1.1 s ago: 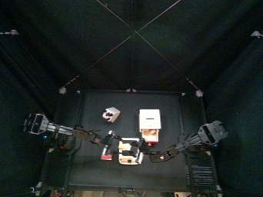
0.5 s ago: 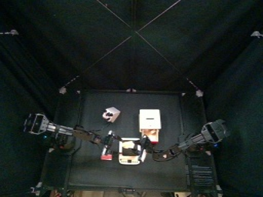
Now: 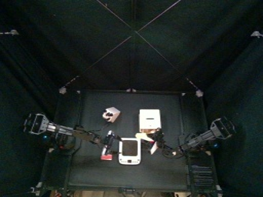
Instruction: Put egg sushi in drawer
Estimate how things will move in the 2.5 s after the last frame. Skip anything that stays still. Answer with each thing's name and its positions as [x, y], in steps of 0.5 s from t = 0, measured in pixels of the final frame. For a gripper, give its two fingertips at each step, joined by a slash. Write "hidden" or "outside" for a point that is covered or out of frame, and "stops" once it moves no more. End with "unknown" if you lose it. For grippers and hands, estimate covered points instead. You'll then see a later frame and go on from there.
yellow egg sushi: [141, 136] [146, 135] [149, 134] [150, 135] stops
robot's right gripper: [143, 141]/[147, 136] [147, 139]/[151, 134] [148, 139]/[153, 134] [149, 138]/[154, 134] stops

